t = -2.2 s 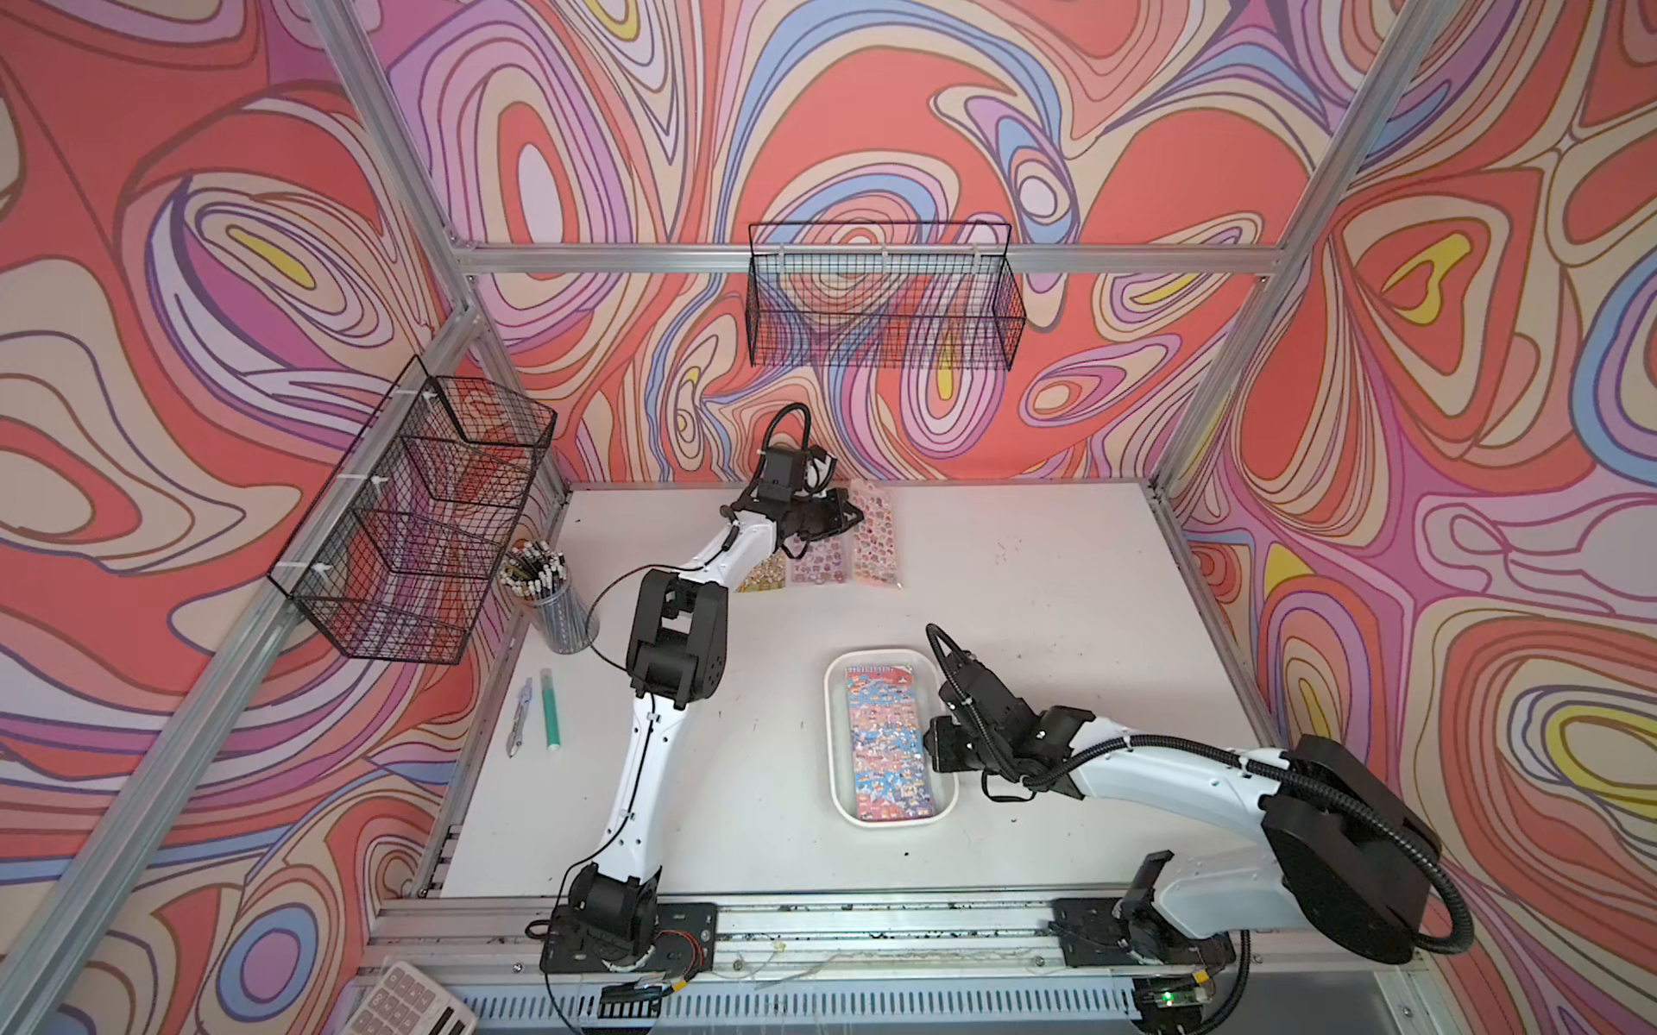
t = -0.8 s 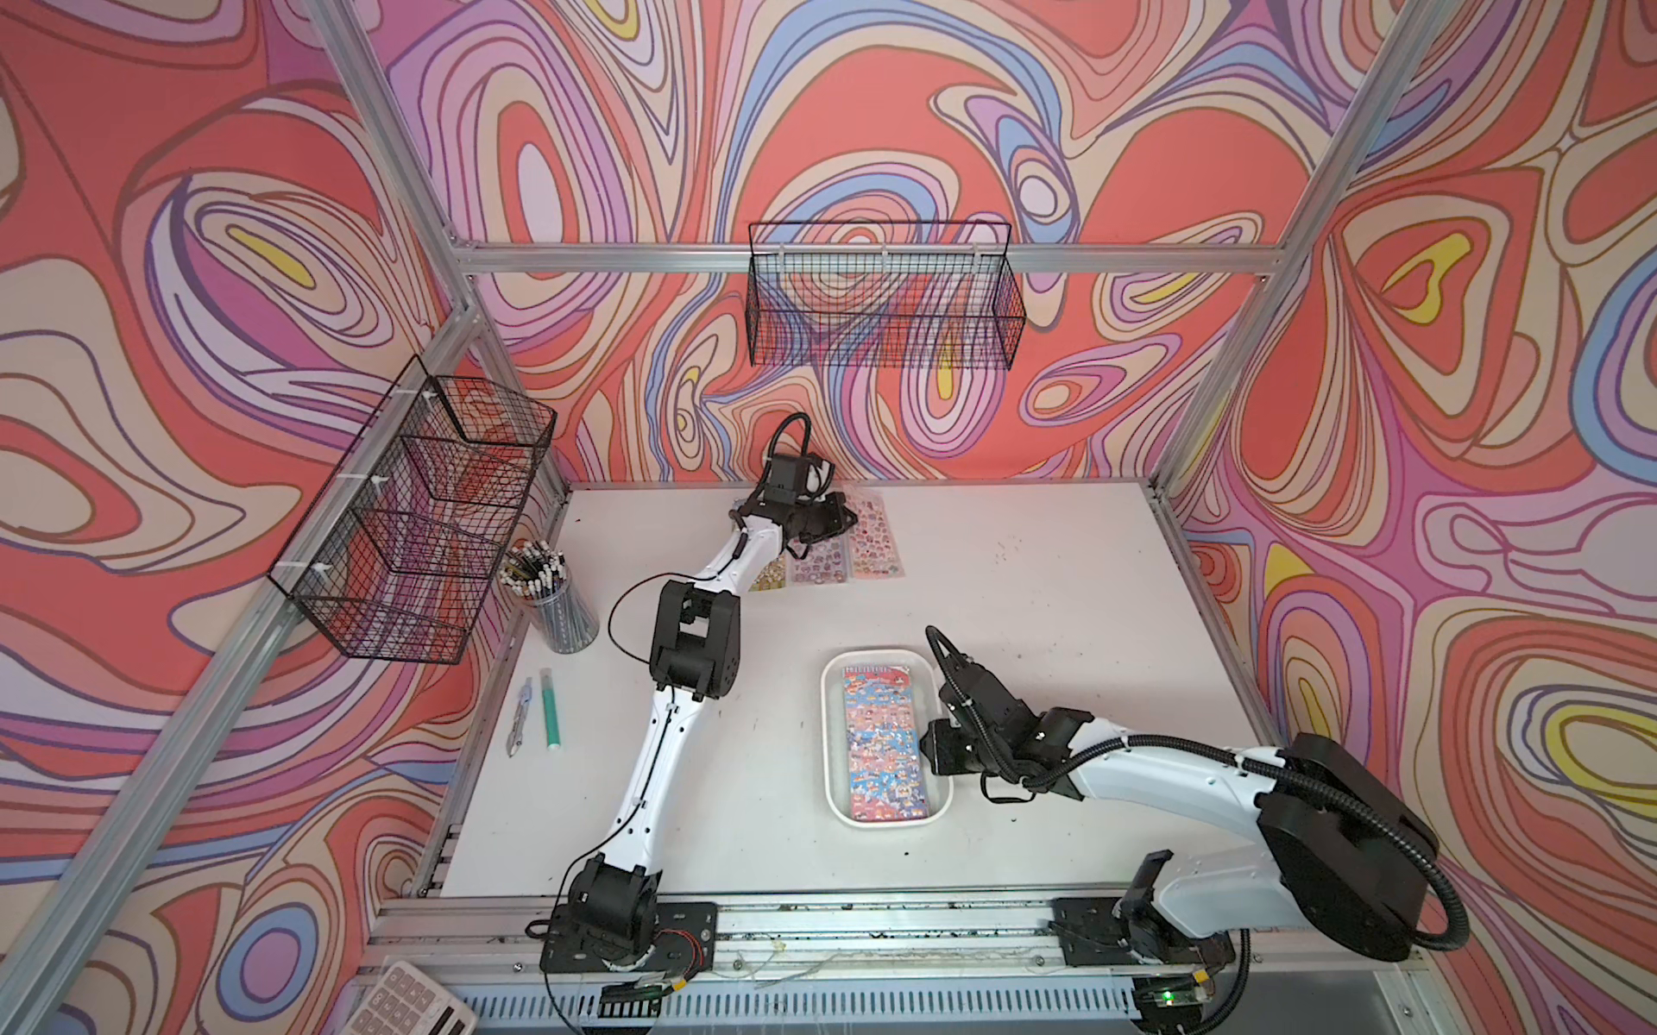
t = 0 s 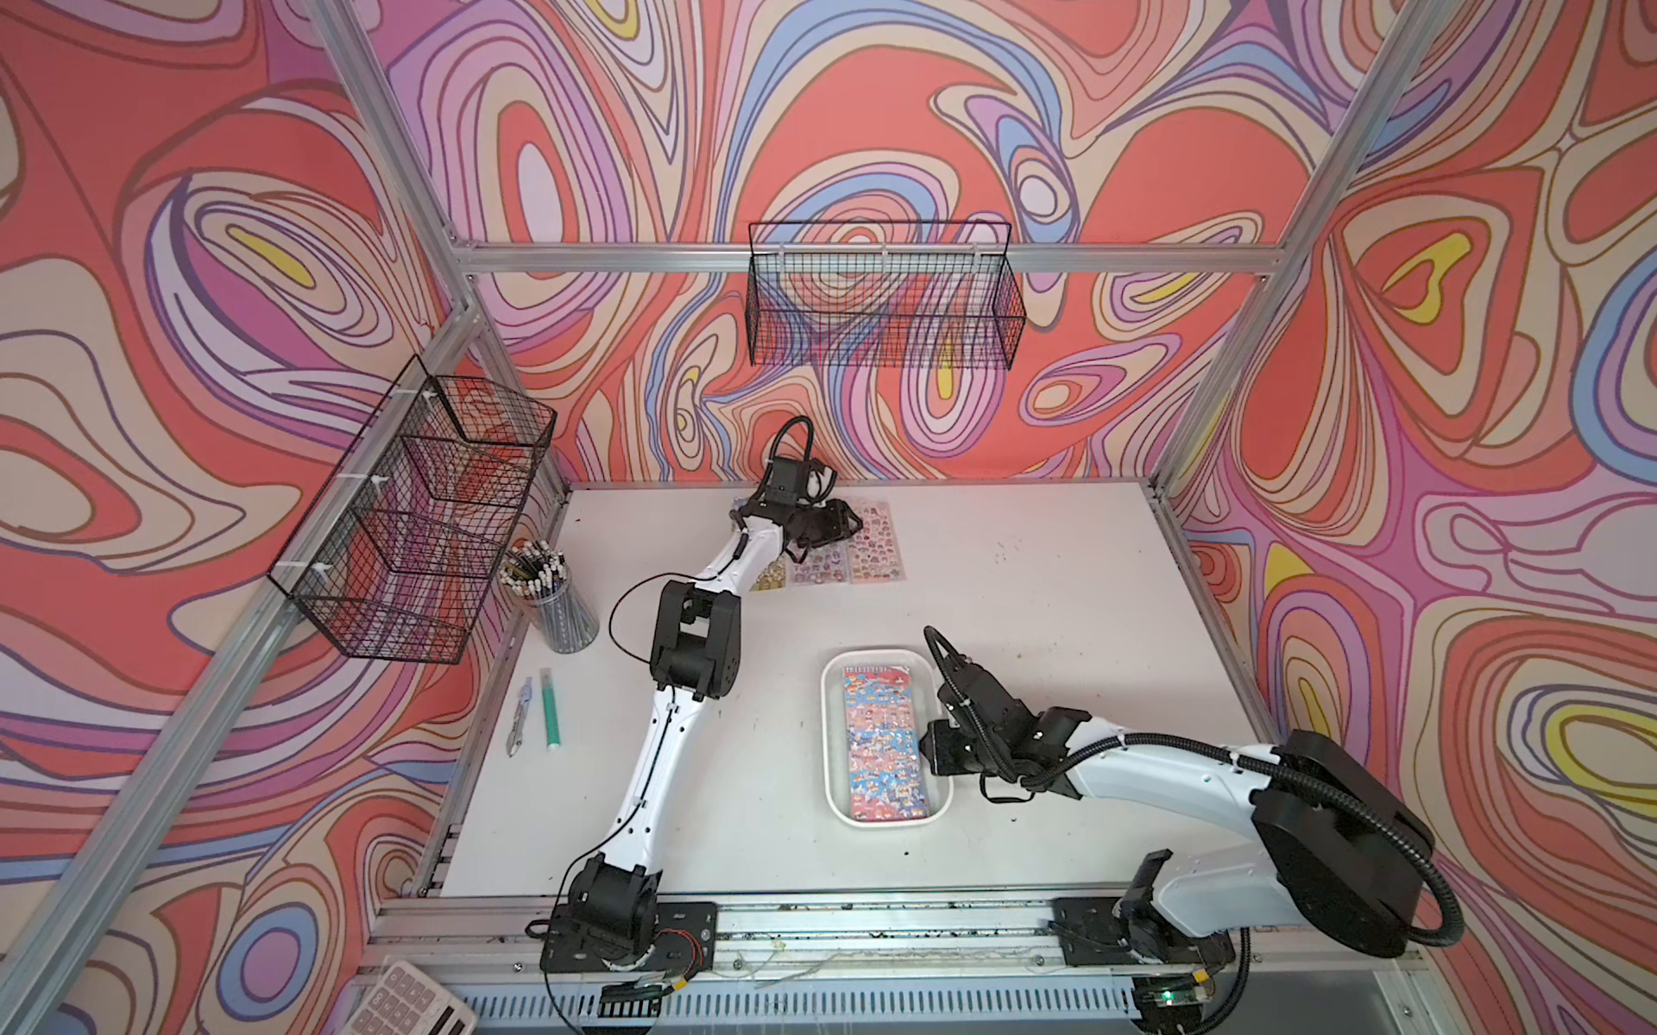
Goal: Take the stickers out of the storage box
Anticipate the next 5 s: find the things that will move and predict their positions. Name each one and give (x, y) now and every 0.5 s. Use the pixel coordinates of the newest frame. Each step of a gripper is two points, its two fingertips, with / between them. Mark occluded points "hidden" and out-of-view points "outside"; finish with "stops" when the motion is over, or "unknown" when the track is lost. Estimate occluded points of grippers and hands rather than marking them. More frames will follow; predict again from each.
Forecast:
robot's left gripper: (847, 528)/(863, 523) (842, 508)/(865, 503) (824, 494)/(848, 489) (789, 604)/(812, 601) (783, 718)/(807, 716) (821, 721)/(846, 720) (823, 738)/(836, 737) stops
robot's right gripper: (921, 746)/(933, 746) (921, 746)/(933, 746) (919, 722)/(943, 720) (918, 683)/(947, 681) (899, 712)/(929, 708) (892, 723)/(923, 720) stops

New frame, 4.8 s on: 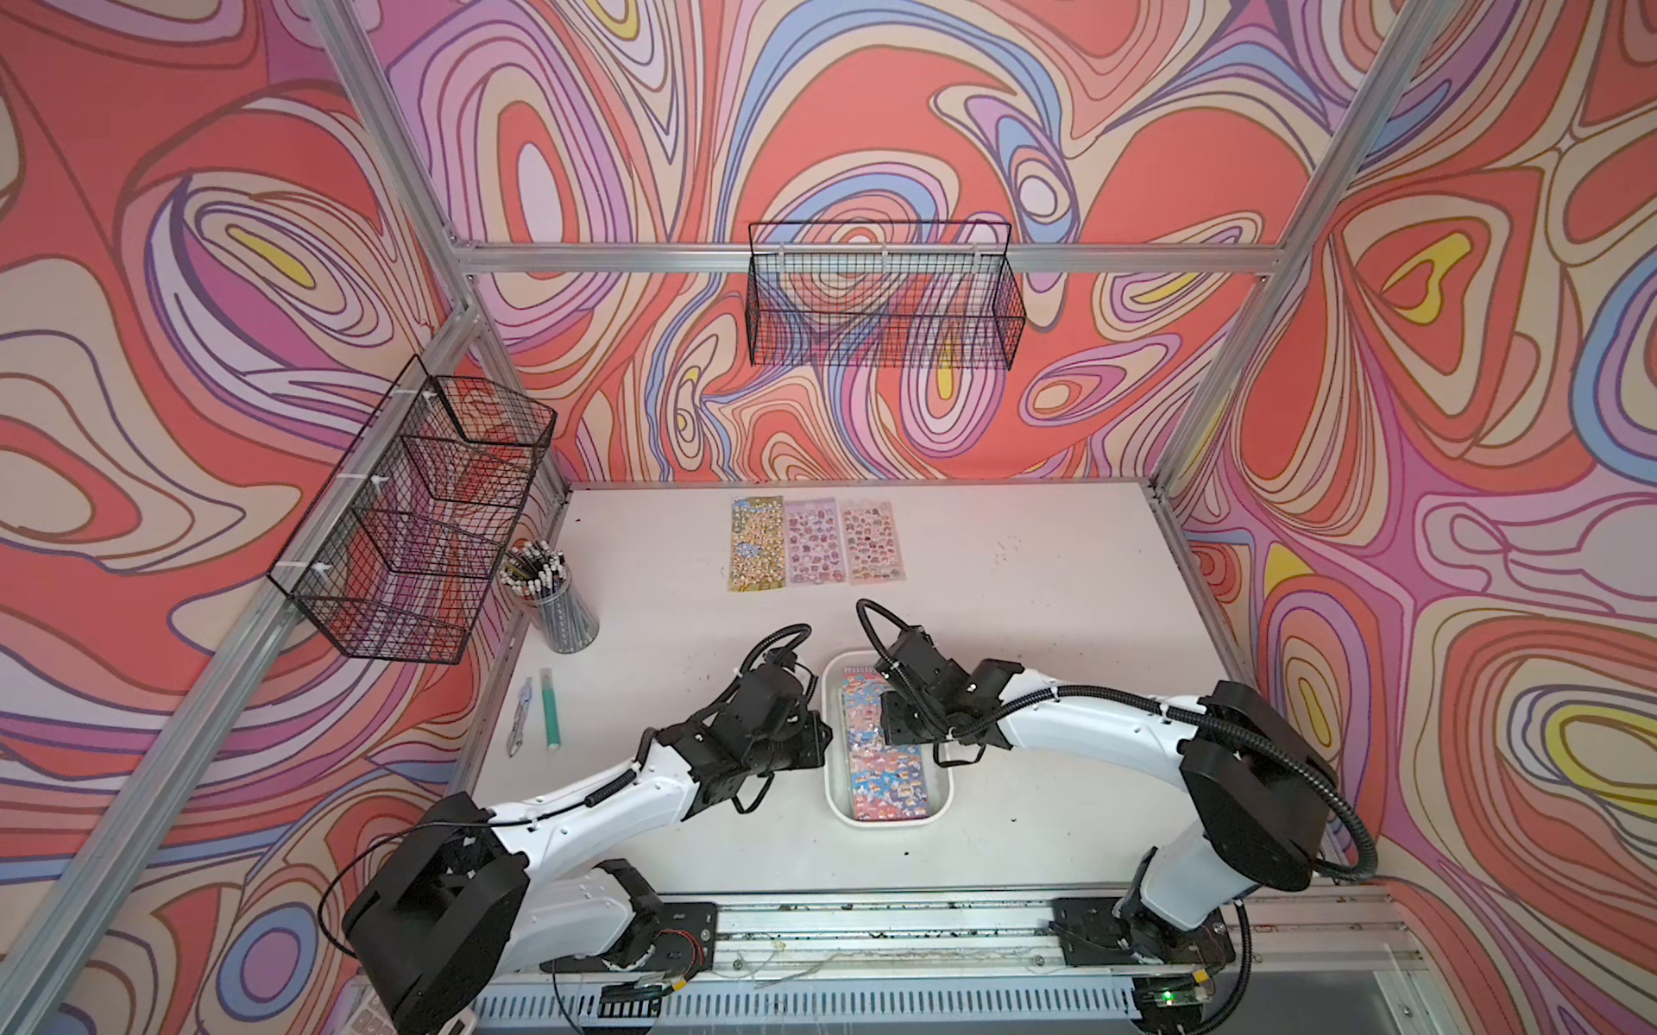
red and blue sticker sheet: (883, 745) (883, 745) (878, 745) (873, 747) (873, 748) (879, 731) (903, 690) (942, 604) (948, 548) (931, 540) (925, 528)
robot's right gripper: (884, 721)/(915, 718) (878, 721)/(912, 718) (885, 722)/(903, 720) (891, 720)/(895, 720) (892, 720)/(892, 720) (889, 695)/(889, 695) (903, 655)/(903, 655) (960, 570)/(960, 570) (963, 513)/(963, 513) (948, 511)/(948, 511) (946, 500)/(946, 500)

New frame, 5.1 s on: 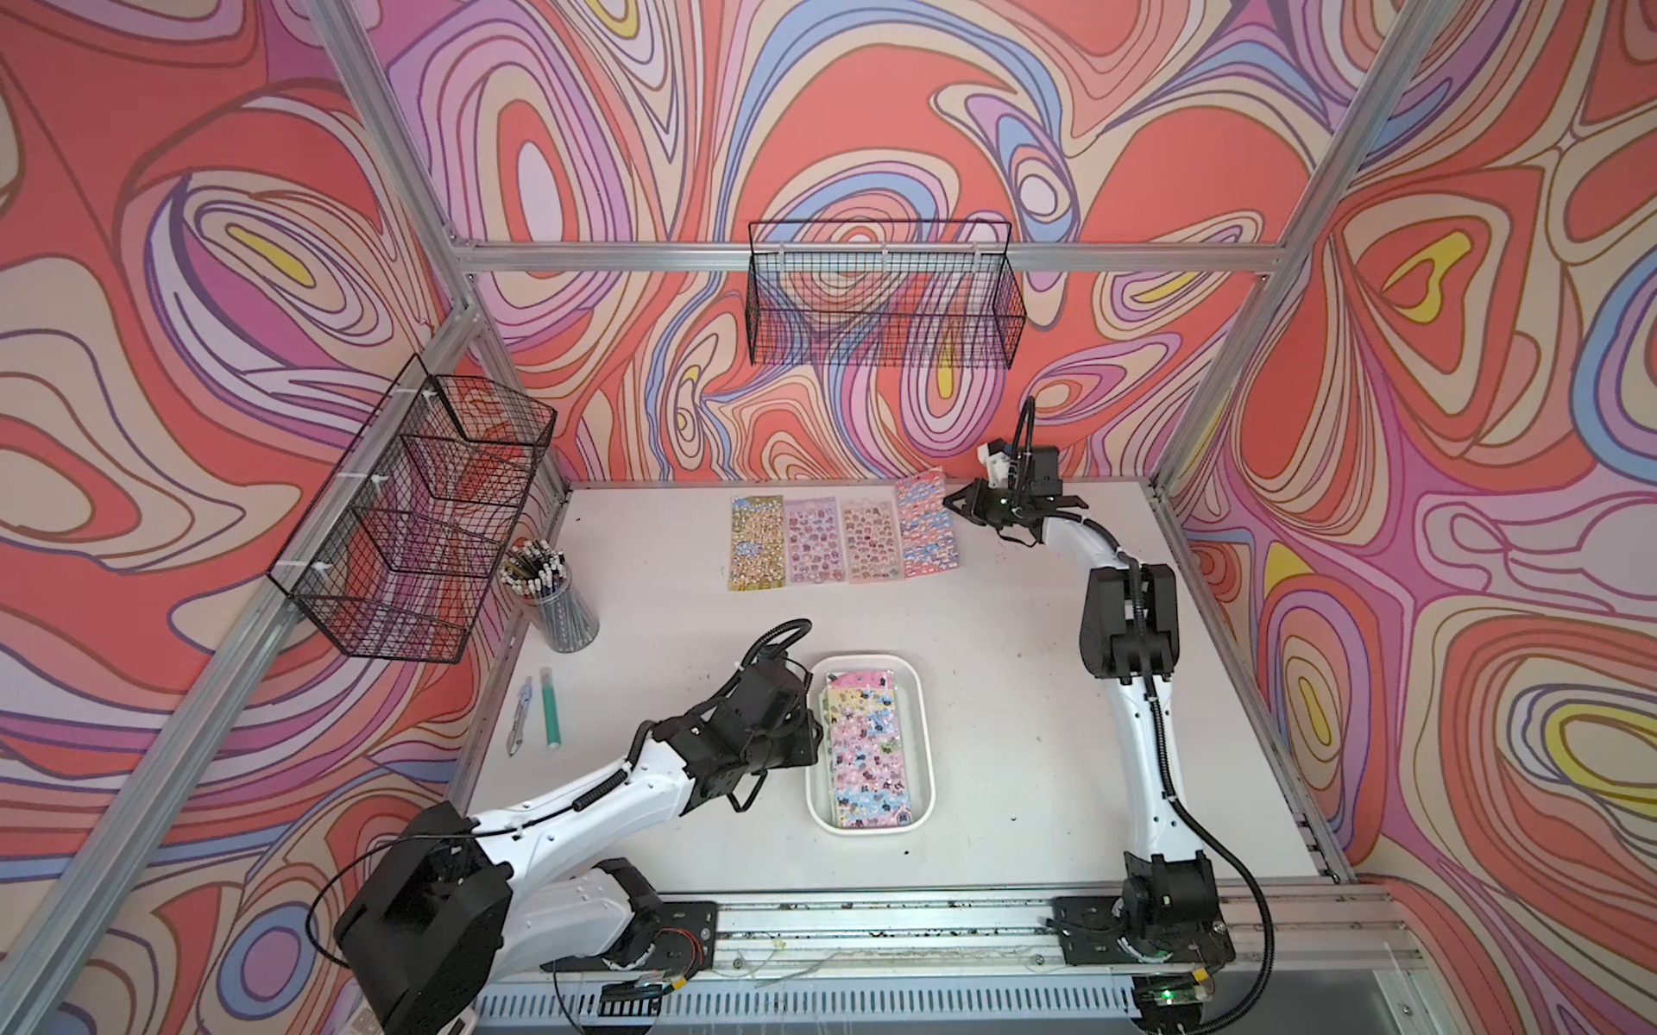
white storage box: (870, 743) (870, 743) (870, 743) (870, 743) (861, 745) (852, 748) (840, 736) stops
multicolored sticker sheet: (865, 750) (865, 750) (865, 750) (865, 750) (857, 752) (850, 753) (837, 743) stops
robot's left gripper: (804, 734)/(821, 733) (802, 738)/(819, 736) (803, 738)/(820, 736) (804, 743)/(820, 741) (795, 750)/(809, 749) (794, 746)/(801, 745) (780, 742)/(783, 740) stops
robot's right gripper: (946, 500)/(946, 500) (948, 515)/(948, 515) (944, 510)/(960, 517) (976, 492)/(1005, 501) (923, 613)/(963, 612) (864, 710)/(902, 703) (842, 720)/(878, 714) (829, 718)/(866, 710) (823, 725)/(860, 716) (827, 724)/(849, 719) (839, 717)/(844, 716)

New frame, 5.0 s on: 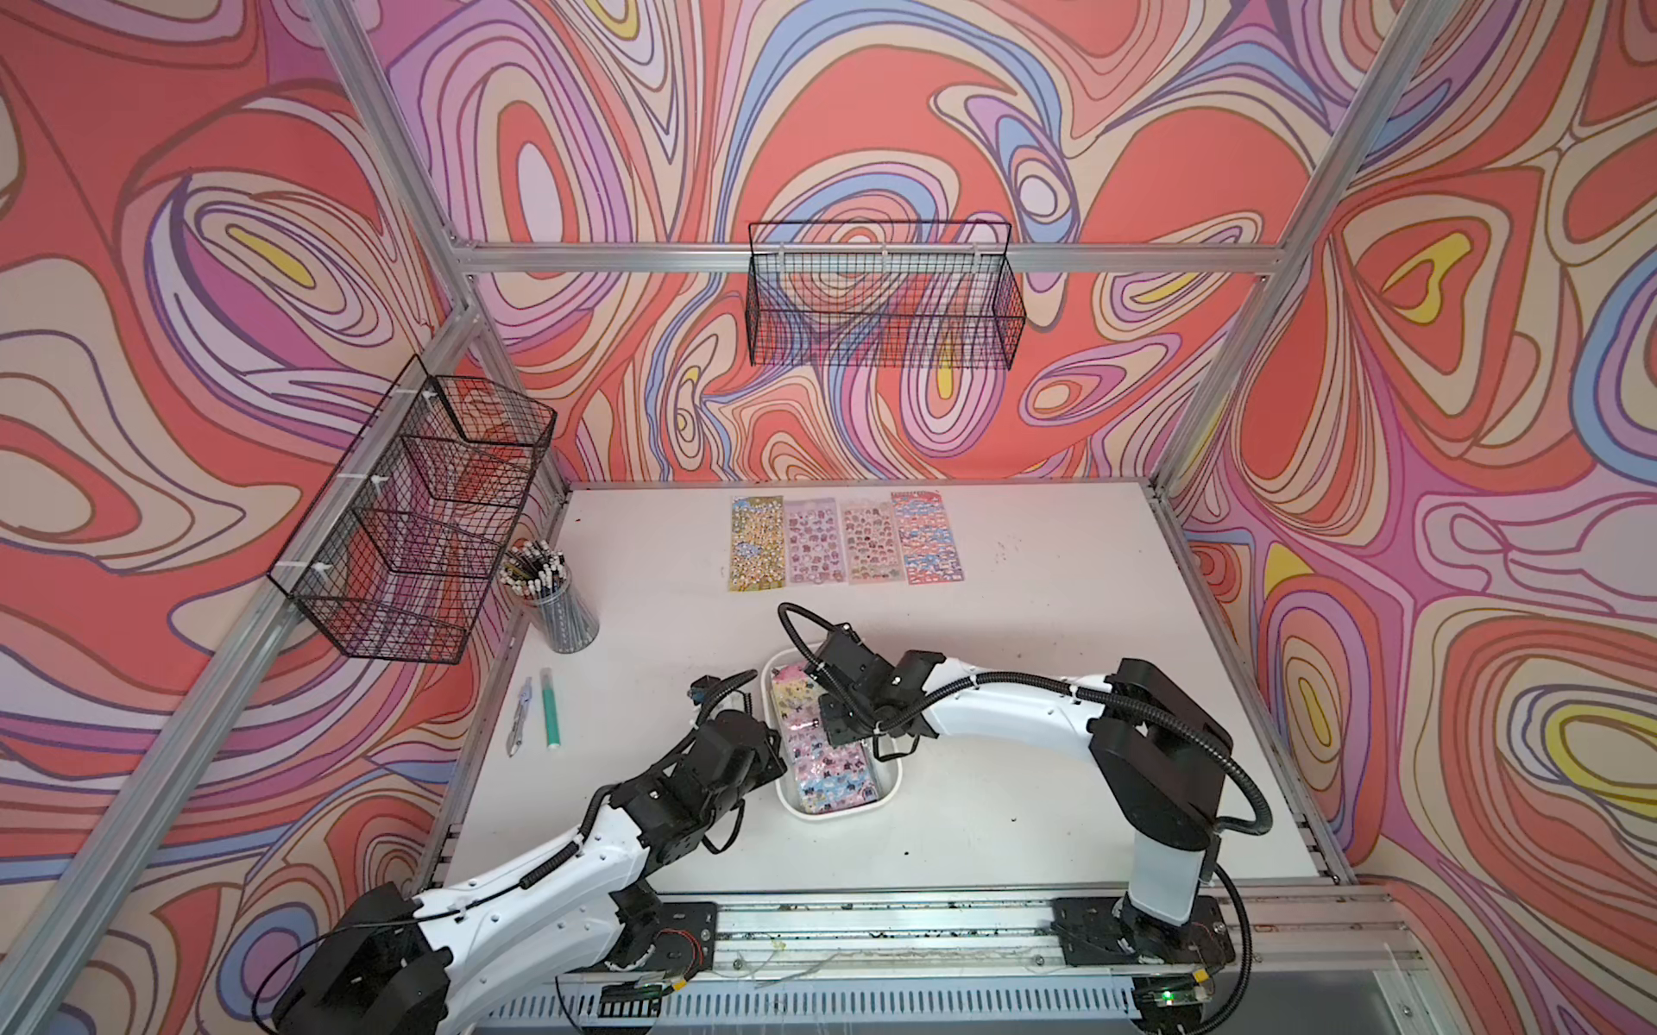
multicolored sticker sheet: (826, 737) (828, 730) (836, 722) (852, 686) (891, 611) (937, 552) (974, 514) (985, 516) (981, 527) stops
robot's right gripper: (839, 717)/(844, 716) (842, 708)/(844, 708) (840, 692)/(840, 692) (840, 663)/(840, 663) (907, 584)/(907, 584) (970, 526)/(970, 526) (996, 489)/(996, 489) (1003, 493)/(1003, 493) (1001, 508)/(1001, 508) (1001, 512)/(1002, 512) (996, 513)/(1009, 520)

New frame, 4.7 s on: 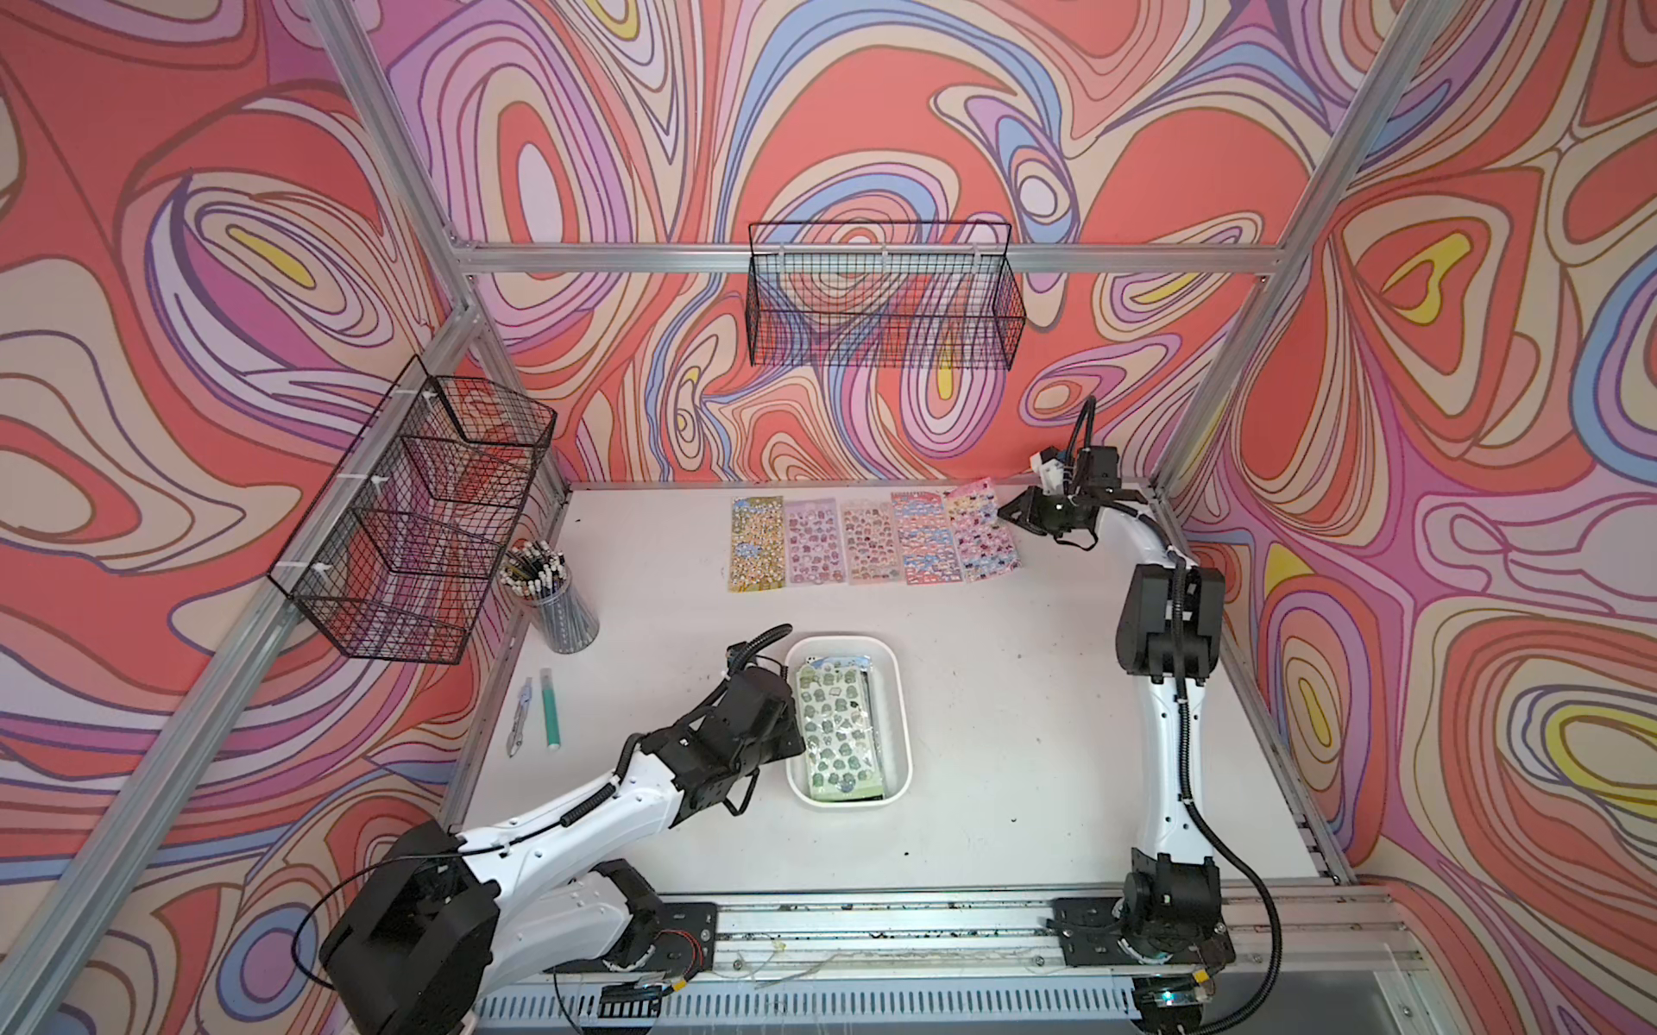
robot's right gripper: (1000, 511)/(1003, 513) (997, 510)/(1015, 519) (1016, 480)/(1039, 490) (951, 529)/(980, 532) (847, 635)/(879, 625) (814, 715)/(846, 701) (813, 720)/(845, 704) (814, 713)/(839, 701) (828, 701)/(833, 698) (823, 702)/(830, 698) (809, 710)/(839, 695)

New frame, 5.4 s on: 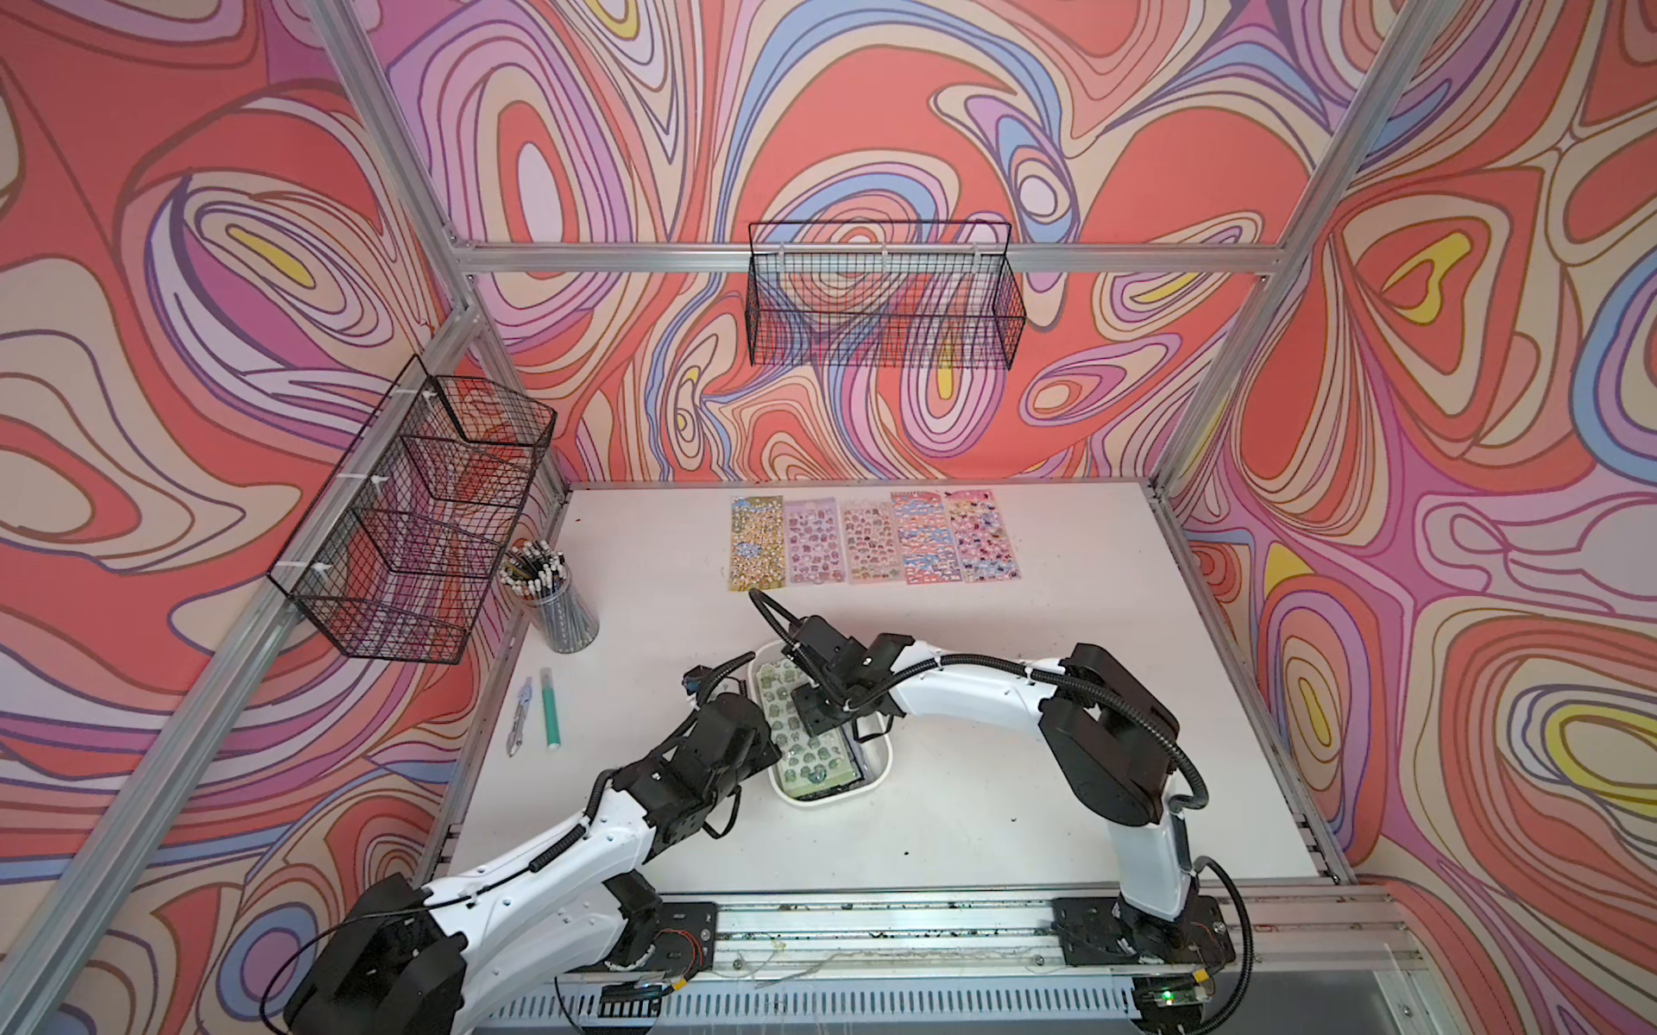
white storage box: (823, 714) (823, 714) (823, 714) (823, 714) (823, 714) (823, 714) (823, 714) (823, 714) (832, 720) (847, 718) (863, 713)
green sticker sheet: (805, 724) (805, 724) (807, 723) (808, 722) (808, 717) (808, 706) (828, 681) (859, 638) (960, 575) (1016, 553) (1056, 542)
purple sticker sheet: (816, 724) (816, 724) (816, 724) (816, 724) (816, 724) (816, 724) (816, 724) (816, 724) (822, 731) (837, 728) (853, 724)
robot's left gripper: (764, 728)/(766, 727) (764, 728)/(767, 727) (765, 727)/(768, 725) (765, 727)/(768, 725) (764, 727)/(766, 726) (763, 727)/(766, 726) (767, 725)/(769, 724) (767, 726)/(770, 724) (773, 727)/(776, 726) (794, 724)/(797, 723) (811, 713)/(814, 712)
robot's right gripper: (801, 716)/(828, 702) (812, 706)/(824, 701) (822, 696)/(826, 695) (824, 696)/(824, 696) (823, 688)/(823, 688) (824, 671)/(824, 671) (840, 656)/(840, 656) (870, 614)/(870, 614) (981, 548)/(981, 548) (1050, 519)/(1050, 519) (1093, 520)/(1093, 520)

